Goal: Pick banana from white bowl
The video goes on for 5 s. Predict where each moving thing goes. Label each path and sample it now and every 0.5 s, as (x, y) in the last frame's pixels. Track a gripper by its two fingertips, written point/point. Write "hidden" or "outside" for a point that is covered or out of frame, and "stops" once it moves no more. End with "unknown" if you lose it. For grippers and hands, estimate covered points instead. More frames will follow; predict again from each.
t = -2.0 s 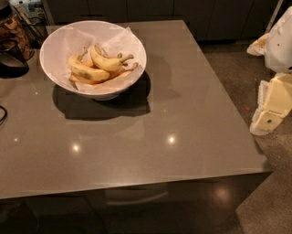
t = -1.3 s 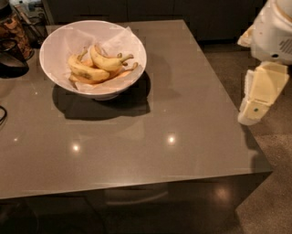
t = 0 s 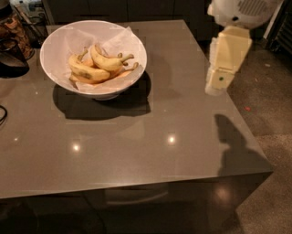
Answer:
robot gripper with cream fingers: (213, 92)/(209, 13) (187, 82)/(183, 3) (173, 78)/(169, 2) (148, 73)/(145, 4) (127, 69)/(127, 6) (121, 66)/(124, 6) (115, 64)/(120, 8) (107, 69)/(112, 16) (102, 72)/(108, 22) (102, 73)/(107, 27) (104, 74)/(110, 30)

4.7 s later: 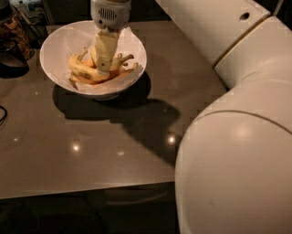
yellow banana: (108, 61) (108, 61) (108, 61) (108, 61) (108, 61) (108, 61) (109, 60) (106, 56) (106, 50) (104, 47) (109, 50)
robot gripper with cream fingers: (103, 74)/(109, 28) (105, 74)/(110, 31) (105, 75)/(111, 34) (106, 77)/(111, 37) (107, 79)/(113, 40) (110, 77)/(114, 51) (112, 73)/(114, 59) (111, 68)/(113, 53) (113, 63)/(116, 48) (115, 62)/(118, 46) (120, 66)/(123, 49)

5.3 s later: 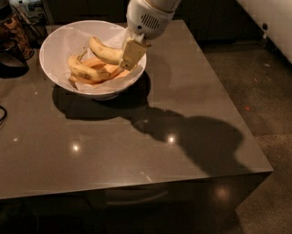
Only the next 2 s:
yellow banana: (114, 53) (122, 61) (129, 74) (136, 88) (142, 103)
robot gripper with cream fingers: (125, 69)/(128, 52) (134, 77)/(137, 60) (141, 90)/(145, 71) (148, 106)/(151, 85) (154, 122)/(157, 99)

